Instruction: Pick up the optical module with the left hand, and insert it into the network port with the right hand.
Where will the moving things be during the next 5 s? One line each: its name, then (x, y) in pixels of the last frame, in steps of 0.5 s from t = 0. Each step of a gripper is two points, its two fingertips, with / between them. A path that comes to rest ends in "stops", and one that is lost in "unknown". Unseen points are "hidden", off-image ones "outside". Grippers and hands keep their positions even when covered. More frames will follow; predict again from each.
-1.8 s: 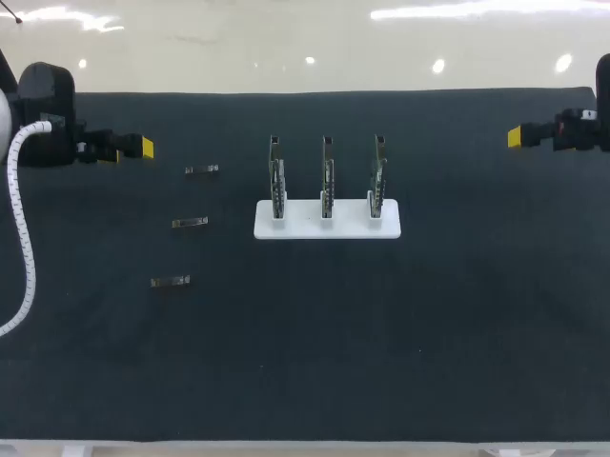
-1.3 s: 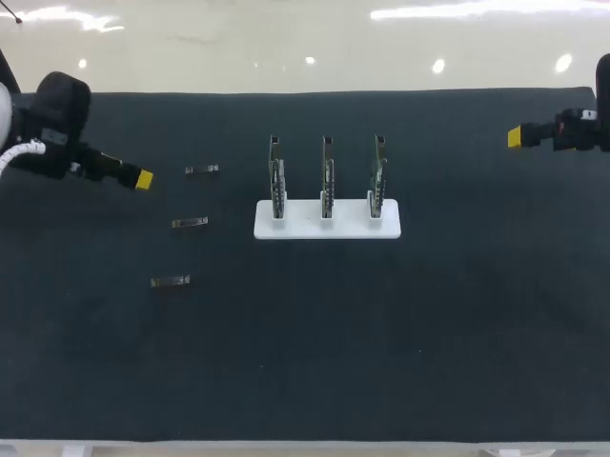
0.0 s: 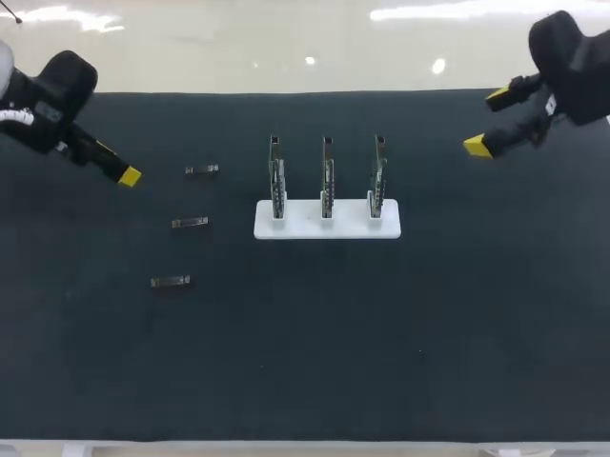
small metal optical module: (171, 281) (171, 281) (171, 281) (171, 281) (171, 281) (171, 281) (171, 281) (171, 281) (171, 281) (174, 263) (169, 214)
robot's left gripper: (106, 158)/(137, 183) (106, 158)/(137, 183) (111, 168)/(138, 197) (129, 204)/(143, 248) (153, 224)/(157, 270) (152, 236)/(151, 283) (153, 249)/(152, 297) (155, 255)/(153, 303) (157, 260)/(156, 304) (162, 265)/(162, 284) (155, 215)/(156, 232)
robot's right gripper: (472, 147)/(492, 108) (444, 149)/(447, 100) stops

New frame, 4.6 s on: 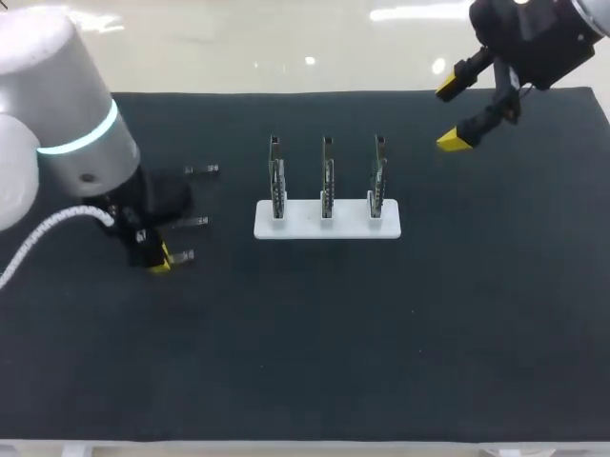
small metal optical module: (175, 259) (164, 206) (145, 171) (137, 160) (147, 144) (185, 130) (225, 126) (253, 126) (264, 126) stops
robot's left gripper: (162, 256)/(163, 275) (153, 209)/(154, 226) (138, 172)/(133, 188) (135, 170)/(129, 185) (149, 144)/(142, 163) (193, 133)/(187, 152) (232, 129)/(229, 149) (259, 130)/(258, 150) (268, 130)/(267, 150) stops

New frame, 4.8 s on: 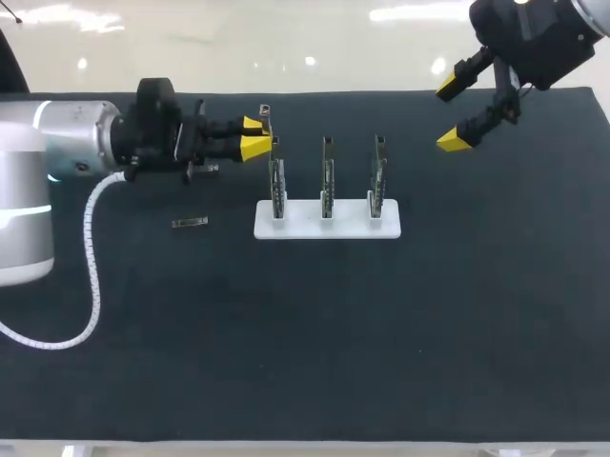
robot's left gripper: (271, 127)/(269, 146) (271, 127)/(269, 146) (271, 127)/(269, 146) (271, 127)/(269, 146) (271, 127)/(269, 146) (271, 127)/(269, 146) (271, 127)/(269, 146) (272, 120)/(268, 154) (245, 118)/(240, 166) (189, 112)/(181, 159) (156, 105)/(141, 150)
robot's right gripper: (444, 145)/(443, 99) (399, 135)/(401, 91) (312, 128)/(323, 84) (264, 127)/(280, 84) (257, 132)/(273, 92) (258, 123)/(267, 99) (257, 126)/(263, 110) (260, 121)/(262, 113) (264, 119)/(267, 111) stops

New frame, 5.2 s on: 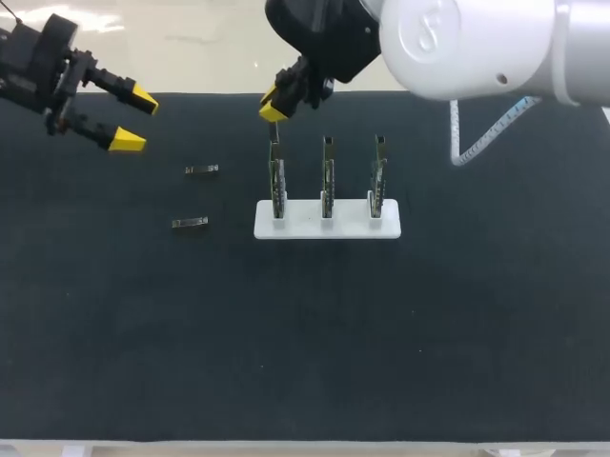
robot's right gripper: (267, 116)/(269, 108) (267, 115)/(268, 108) (268, 112)/(269, 105) (263, 115)/(263, 108) (266, 114)/(266, 107) (267, 116)/(267, 110) (270, 119)/(270, 113) (270, 122)/(271, 116) (271, 124)/(271, 118) (267, 130)/(268, 107) (269, 119)/(270, 101)

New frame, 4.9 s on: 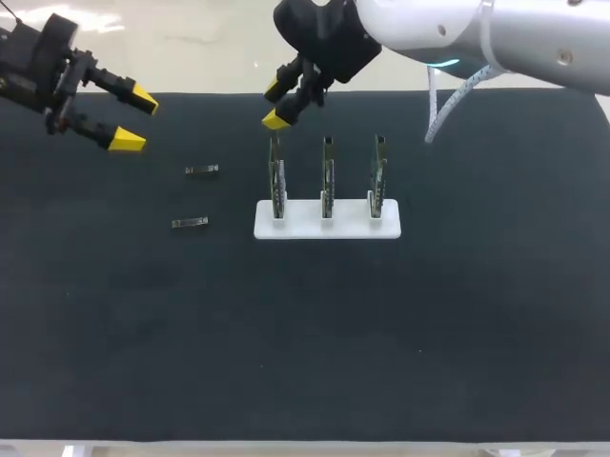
small metal optical module: (274, 129) (274, 129) (274, 129) (274, 129) (274, 135) (274, 141) (273, 143) stops
robot's right gripper: (269, 124)/(270, 100) (272, 103)/(272, 102) (277, 99)/(277, 99) (274, 108)/(274, 108) (275, 119)/(275, 119) (276, 128)/(276, 127) (273, 132)/(273, 132) (272, 134)/(272, 133) (270, 117)/(270, 117) (314, 98)/(314, 97) (379, 83)/(379, 83)

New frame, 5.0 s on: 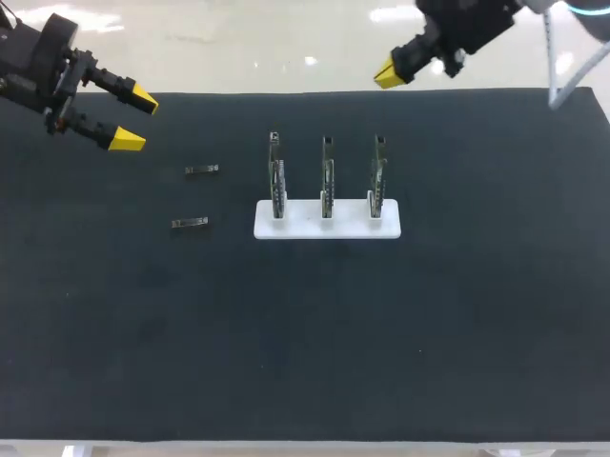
robot's left gripper: (157, 104)/(141, 148) (157, 104)/(141, 148) (157, 104)/(141, 148) (155, 118)/(141, 160) (146, 137)/(140, 176) (147, 156)/(148, 192) (163, 159)/(153, 197) (161, 170)/(152, 207) (161, 171)/(152, 209) (172, 190)/(166, 227) (181, 198)/(176, 234)
robot's right gripper: (379, 83)/(379, 83) (409, 85)/(409, 84) (412, 101)/(407, 69) (413, 107)/(406, 64) stops

